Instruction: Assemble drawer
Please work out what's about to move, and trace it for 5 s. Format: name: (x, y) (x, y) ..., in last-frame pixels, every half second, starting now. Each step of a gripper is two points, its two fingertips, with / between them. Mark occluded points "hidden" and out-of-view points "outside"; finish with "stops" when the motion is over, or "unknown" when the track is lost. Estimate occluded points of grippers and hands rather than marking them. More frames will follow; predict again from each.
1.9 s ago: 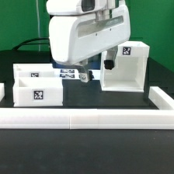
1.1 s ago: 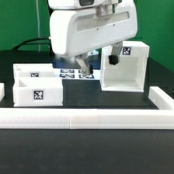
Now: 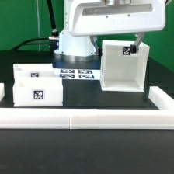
white drawer housing: (124, 66) (124, 66) (124, 66) (124, 66) (124, 66) (124, 66) (124, 66) (121, 65) (116, 66) (113, 70) (115, 75)
gripper: (100, 57)/(130, 55) (104, 53)/(132, 51) (113, 38)/(140, 38) (116, 33)/(142, 34) (125, 37)/(150, 37) (129, 47)/(153, 48) (133, 49)/(148, 50) (140, 50)/(141, 50) (139, 50)/(140, 50) (132, 52)/(134, 52) (137, 58)/(138, 57)

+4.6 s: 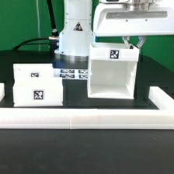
white drawer housing: (113, 71) (116, 77) (119, 83) (118, 81) (119, 80) (124, 79) (130, 78) (137, 79) (143, 83) (146, 86) (146, 86)
gripper: (133, 53)/(134, 53) (139, 59)/(141, 59) (142, 63)/(144, 63) (143, 62)/(145, 62) (146, 62)/(148, 62) (147, 63)/(149, 63) (149, 63)/(150, 63) (149, 64)/(149, 65) (155, 69)/(156, 69) (160, 72)/(161, 72) (151, 66)/(165, 69)

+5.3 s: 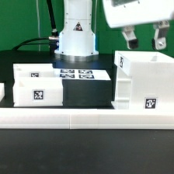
white drawer with knob: (38, 92) (38, 92) (38, 92) (38, 92) (38, 92) (38, 92) (38, 92) (38, 92) (38, 91) (39, 91) (49, 88)
gripper: (138, 50)/(158, 51) (118, 44)/(143, 41) (89, 51)/(121, 48) (89, 53)/(122, 48) (61, 58)/(91, 55) (57, 60)/(86, 57) (46, 77)/(74, 75) (44, 89)/(72, 87) (44, 94)/(68, 93) (55, 93)/(57, 93) (63, 92)/(65, 92)

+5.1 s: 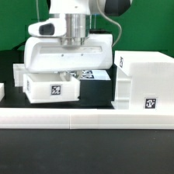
white drawer with knob: (52, 88) (59, 83) (65, 85) (70, 88) (77, 92) (79, 94) (74, 95) (73, 97) (83, 100) (89, 99) (97, 99)
gripper: (66, 91)/(68, 91) (75, 83)/(77, 83) (77, 84)/(78, 84) (75, 85)/(76, 84) (76, 87)/(76, 87) (77, 90)/(77, 89) (77, 91)/(77, 91) (70, 93)/(70, 92) (75, 95)/(75, 95) (81, 96)/(81, 96) (87, 97)/(87, 96)

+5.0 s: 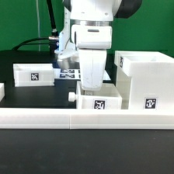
white drawer with knob: (97, 99) (98, 100) (100, 100) (99, 100) (99, 100) (99, 100) (101, 99) (103, 99) (102, 99) stops
gripper: (87, 97)/(87, 96) (87, 97)/(87, 96) (89, 97)/(89, 96) (90, 97)/(89, 97) (90, 97)/(89, 96) (89, 97)/(89, 96) (92, 96)/(92, 95) (93, 96)/(93, 95) (92, 96)/(92, 95) stops

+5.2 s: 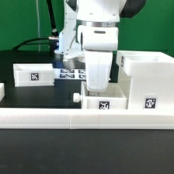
white drawer with knob: (102, 100) (103, 100) (110, 101) (112, 101) (113, 102) (113, 102) (113, 102) (113, 102) (113, 102) (114, 102) (116, 102)
gripper: (93, 97)/(92, 96) (94, 97)/(94, 96) (98, 97)/(97, 96) (101, 97)/(101, 97) (102, 96)/(101, 93) (104, 88)/(102, 80) (88, 83)/(87, 74) (73, 96)/(71, 86) (72, 100)/(70, 90) (88, 104)/(85, 93) (89, 106)/(86, 94)

